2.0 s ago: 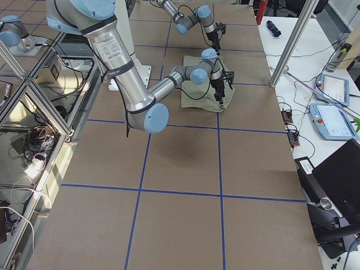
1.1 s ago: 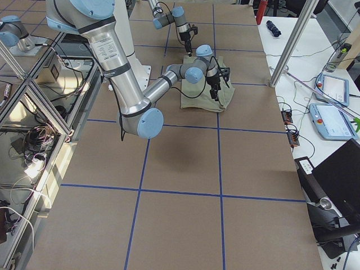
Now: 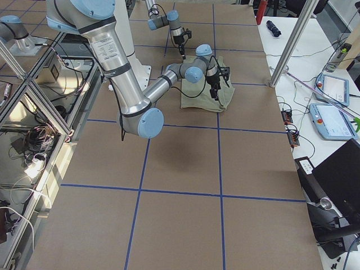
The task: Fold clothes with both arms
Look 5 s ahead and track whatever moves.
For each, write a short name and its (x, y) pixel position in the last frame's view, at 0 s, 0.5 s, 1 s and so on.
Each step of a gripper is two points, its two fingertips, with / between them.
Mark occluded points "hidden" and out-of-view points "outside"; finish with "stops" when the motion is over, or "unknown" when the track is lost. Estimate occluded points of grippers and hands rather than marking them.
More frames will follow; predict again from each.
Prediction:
olive green shirt: (205, 84) (214, 78) (222, 71) (229, 66) (229, 66) (229, 66) (229, 66) (229, 66) (229, 66) (219, 73) (211, 77)
robot's left gripper: (185, 59)/(185, 60) (197, 52)/(197, 52) (224, 45)/(224, 45) (245, 42)/(245, 42) (242, 39)/(241, 44) (234, 38)/(232, 45) (233, 41)/(230, 46) stops
robot's right gripper: (219, 90)/(217, 100) (218, 90)/(216, 100) (218, 89)/(216, 99) (217, 87)/(215, 97) (217, 77)/(213, 87) (218, 73)/(213, 81) (213, 78)/(209, 84) (210, 80)/(208, 84) (208, 81)/(208, 82) (193, 84)/(192, 84) (175, 86)/(175, 86)

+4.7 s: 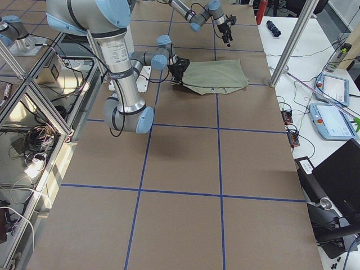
olive green shirt: (214, 76) (210, 78) (205, 79) stops
robot's left gripper: (232, 42)/(229, 47) (232, 41)/(229, 47) (231, 42)/(229, 47) (229, 44)/(227, 50) (229, 45)/(226, 50) (229, 45)/(226, 51) (229, 45)/(226, 51) (228, 46)/(226, 51) stops
robot's right gripper: (182, 85)/(182, 85) (173, 86)/(172, 88) (175, 81)/(173, 88) (172, 84)/(173, 90) (171, 84)/(172, 89) (171, 86)/(171, 89) (172, 89)/(172, 89) (172, 93)/(172, 93) (168, 95)/(168, 97) (179, 85)/(177, 93) (197, 83)/(196, 90)

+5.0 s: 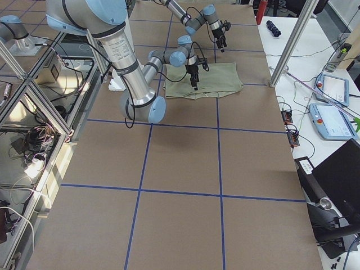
robot's left gripper: (226, 48)/(223, 53) (225, 48)/(222, 54) (225, 49)/(222, 54) (224, 48)/(222, 53) (209, 50)/(207, 53) (181, 54)/(181, 56) (171, 61)/(173, 62) (169, 63)/(171, 65) (167, 65)/(169, 67) stops
robot's right gripper: (197, 83)/(196, 90) (202, 88)/(202, 95) (210, 96)/(210, 103) (217, 101)/(218, 108) (208, 87)/(207, 97) (190, 77)/(186, 89) (181, 71)/(175, 83) stops

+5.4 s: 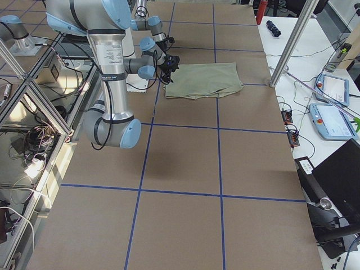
olive green shirt: (203, 80) (203, 80) (203, 80) (203, 80) (203, 80) (204, 80) (203, 78) (202, 77) (198, 77) (193, 78) (190, 79)
robot's left gripper: (167, 67)/(168, 68) (167, 67)/(167, 67) (167, 67)/(167, 67) (167, 67)/(167, 67) (167, 67)/(167, 67) (167, 67)/(167, 67) (168, 66)/(168, 66) (164, 55)/(164, 55) (159, 35)/(159, 35) (174, 46)/(174, 46) (193, 50)/(193, 51)
robot's right gripper: (178, 70)/(173, 82) (176, 74)/(170, 83) (174, 81)/(168, 90) (174, 85)/(167, 94) (174, 86)/(168, 94) (175, 86)/(169, 93) (174, 89)/(173, 89) (171, 74)/(171, 74) (165, 62)/(164, 63) (177, 67)/(177, 67) (190, 74)/(189, 75)

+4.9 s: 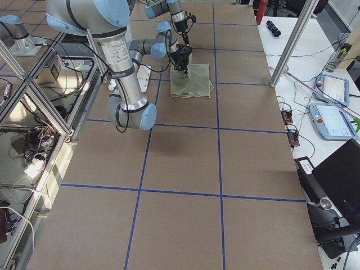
robot's left gripper: (189, 50)/(189, 50) (199, 56)/(199, 56) (202, 60)/(202, 60) (202, 61)/(202, 61) (203, 58)/(202, 61) (203, 54)/(202, 59) (203, 54)/(202, 59) (203, 55)/(202, 59) (203, 54)/(202, 59) (202, 56)/(201, 61) (203, 62)/(203, 67)
robot's right gripper: (187, 72)/(187, 73) (195, 77)/(194, 78) (199, 80)/(199, 81) (203, 84)/(203, 85) (206, 79)/(203, 84) (197, 72)/(193, 82) (193, 79)/(190, 87) (209, 86)/(206, 94) (225, 91)/(223, 98) (221, 80)/(218, 89) (219, 79)/(217, 88)

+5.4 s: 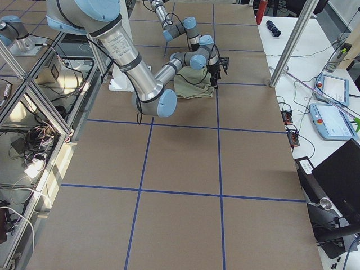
robot's left gripper: (203, 65)/(203, 69) (201, 69)/(200, 71) (203, 68)/(203, 68) (209, 64)/(209, 64) (209, 57)/(208, 61) (213, 30)/(209, 36) (212, 5)/(206, 10) outside/(198, 3) outside outside outside
robot's right gripper: (219, 80)/(217, 89) (219, 81)/(216, 89) (219, 81)/(216, 89) (219, 81)/(216, 90) (220, 82)/(218, 91) (226, 100)/(228, 111) (218, 143)/(223, 159) (191, 176)/(192, 196) (185, 172)/(184, 192) (180, 173)/(177, 194) (179, 173)/(177, 193)

